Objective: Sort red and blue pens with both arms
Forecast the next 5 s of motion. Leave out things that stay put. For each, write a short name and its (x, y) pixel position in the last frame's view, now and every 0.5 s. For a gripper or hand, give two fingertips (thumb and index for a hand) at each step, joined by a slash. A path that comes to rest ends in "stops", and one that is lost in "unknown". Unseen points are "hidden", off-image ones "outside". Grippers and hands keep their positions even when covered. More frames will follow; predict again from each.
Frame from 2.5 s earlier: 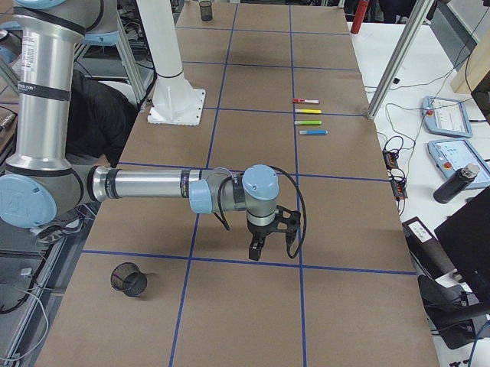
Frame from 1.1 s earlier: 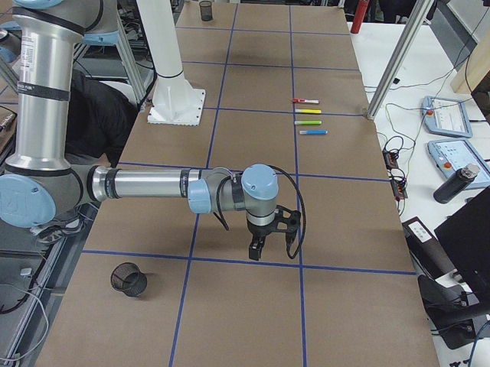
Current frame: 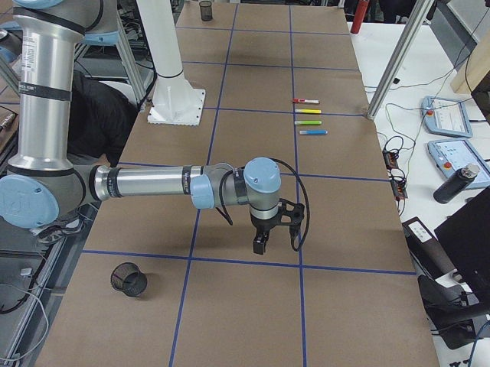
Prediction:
hand on the left: outside outside (53, 154)/(58, 164) (47, 154)/(46, 161) (45, 154)/(42, 160) (43, 154)/(40, 159) (45, 154)/(43, 159) (49, 154)/(49, 159) (52, 154)/(52, 160) (51, 156)/(49, 161) (45, 155)/(45, 164)
hand on the right: outside outside (59, 180)/(50, 190) (58, 171)/(49, 181) (55, 167)/(47, 176) (51, 162)/(45, 173) (51, 161)/(46, 172) (54, 161)/(49, 173) (59, 164)/(55, 178) (69, 175)/(65, 192) (70, 179)/(67, 193)
robot's left gripper: outside/(285, 0) outside (312, 5)/(308, 12) (315, 32)/(310, 39) (315, 55)/(312, 63) (312, 77)/(309, 85) (303, 88)/(302, 97) (300, 94)/(299, 101) (298, 98)/(297, 104) stops
robot's right gripper: (269, 225)/(262, 251) (287, 204)/(284, 228) (304, 166)/(303, 187) (302, 142)/(304, 161) (295, 136)/(298, 154) (292, 132)/(295, 150) (292, 134)/(296, 151) (295, 135)/(298, 152) stops

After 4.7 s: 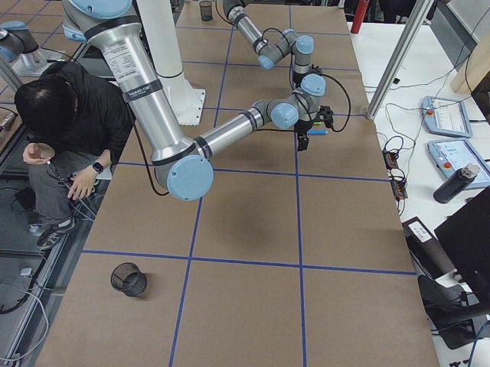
red and white pen: hidden hidden hidden (322, 69) (326, 57) (331, 44) (334, 35) stops
hand on the left: (51, 156)/(47, 161) (42, 154)/(44, 165) (36, 159)/(35, 172) (33, 169)/(21, 181) (34, 173)/(23, 185) (36, 177)/(27, 188) (36, 179)/(30, 190) (36, 178)/(31, 190) (33, 175)/(28, 186) (30, 170)/(22, 180) (30, 170)/(24, 180)
hand on the right: (72, 179)/(68, 196) (69, 179)/(66, 192) (66, 180)/(63, 190) stops
robot's left gripper: (297, 100)/(296, 104) (296, 101)/(296, 104) (300, 98)/(300, 100) (313, 71)/(313, 73) (320, 49)/(320, 50) (322, 39)/(322, 40) stops
robot's right gripper: (296, 133)/(300, 150) (296, 133)/(300, 150) (297, 131)/(301, 147) (304, 117)/(307, 133) (310, 108)/(310, 122) (308, 117)/(309, 129) (306, 125)/(307, 133) (303, 128)/(305, 136) stops

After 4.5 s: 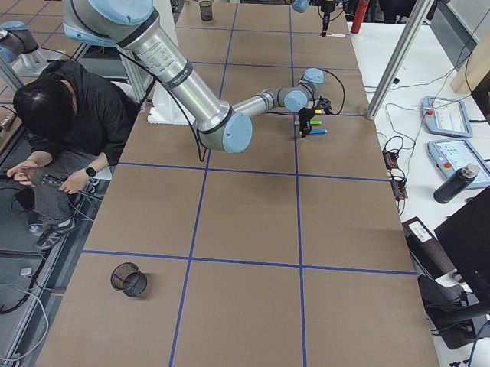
blue pen: (313, 132) (313, 132) (313, 132) (313, 132) (313, 132) (313, 132) (313, 132) (315, 133) (320, 134) (324, 135) (315, 170)
red and white pen: (334, 35) (334, 34) (335, 34) (335, 34) (335, 34) (335, 34) (335, 34) (334, 31) (332, 25) (330, 19) hidden
hand on the left: (30, 170)/(21, 180) (30, 170)/(25, 180) (31, 170)/(28, 180) (33, 171)/(32, 182) (36, 173)/(36, 185) (37, 174)/(40, 186) (35, 171)/(39, 181) (35, 170)/(39, 180) (36, 171)/(40, 183) stops
robot's left gripper: (323, 37)/(323, 39) (323, 37)/(323, 38) (323, 37)/(323, 38) (323, 36)/(323, 38) (324, 36)/(323, 37) (324, 36)/(323, 37) (324, 36)/(323, 37) (323, 36)/(323, 37) (322, 33)/(322, 34) (320, 20)/(320, 21) (316, 0)/(316, 2)
robot's right gripper: (301, 131)/(303, 137) (303, 130)/(305, 136) (303, 130)/(305, 136) (303, 131)/(305, 136) (303, 131)/(305, 135) (303, 131)/(305, 135) (303, 132)/(305, 136) (306, 131)/(307, 134) (314, 124)/(314, 127) (311, 139)/(313, 142) (303, 176)/(305, 179)

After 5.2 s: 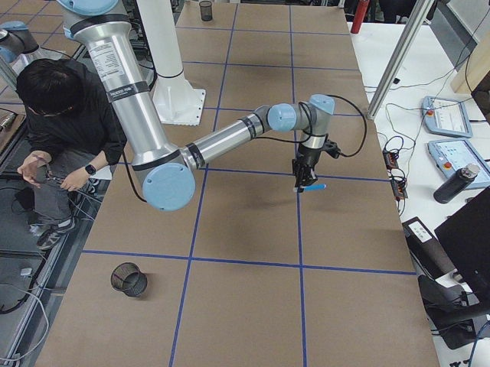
blue pen: (310, 188) (282, 205) (254, 222) (226, 240) (221, 236) (220, 230) stops
hand on the left: (35, 174)/(39, 187) (36, 172)/(38, 184) (37, 170)/(38, 182) (37, 168)/(37, 179) (37, 168)/(36, 180) (37, 168)/(35, 180) (37, 167)/(35, 179) (37, 166)/(36, 177) (38, 164)/(36, 174) stops
robot's right gripper: (292, 200)/(294, 203) (256, 244)/(258, 248) (228, 252)/(229, 256) (211, 237)/(211, 242) (200, 225)/(199, 230) (204, 222)/(204, 227) (206, 221)/(205, 226) (207, 220)/(206, 225) stops

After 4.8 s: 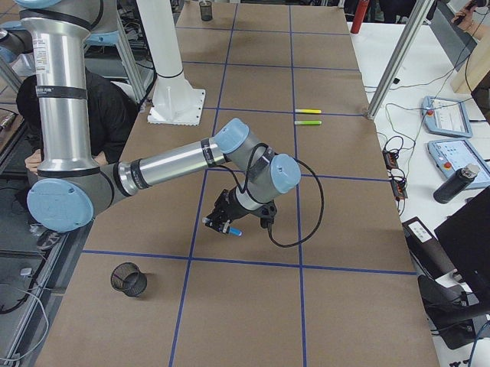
blue pen: (222, 227) (220, 227) (218, 226) (190, 235) (153, 246) (129, 255) (119, 261) (114, 266) (115, 269) (115, 271) (117, 274)
hand on the left: (38, 162)/(38, 171) (38, 162)/(37, 171) (38, 162)/(36, 171) (42, 160)/(39, 168) (49, 157)/(44, 164) (52, 155)/(46, 162) stops
robot's right gripper: (209, 220)/(208, 224) (209, 219)/(209, 224) (204, 219)/(203, 224) (187, 224)/(186, 229) (149, 238)/(147, 243) (121, 248)/(118, 253) (112, 253)/(108, 258) (108, 255)/(104, 260) (106, 257)/(102, 261) (106, 259)/(102, 263) (114, 258)/(106, 265)

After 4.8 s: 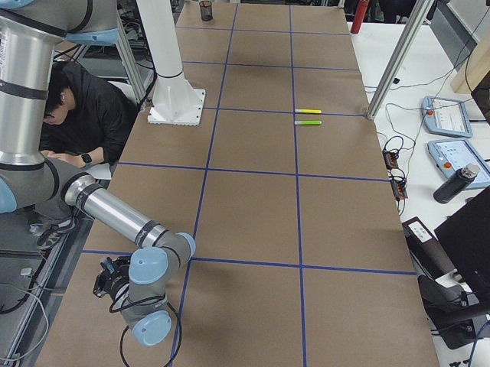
blue pen: (116, 273) (119, 275) (123, 277) stops
hand on the left: (52, 154)/(46, 161) outside outside outside outside outside outside (44, 162)/(41, 173) outside outside outside
robot's left gripper: outside outside outside outside outside outside outside/(288, 2) outside/(280, 5) outside/(279, 0) stops
robot's right gripper: (109, 259)/(105, 263) (127, 258)/(108, 275) (159, 280)/(138, 306) (214, 294)/(201, 323) (264, 271)/(260, 303) (281, 241)/(280, 271) (295, 221)/(291, 248) (294, 220)/(290, 247) (290, 224)/(285, 250) stops

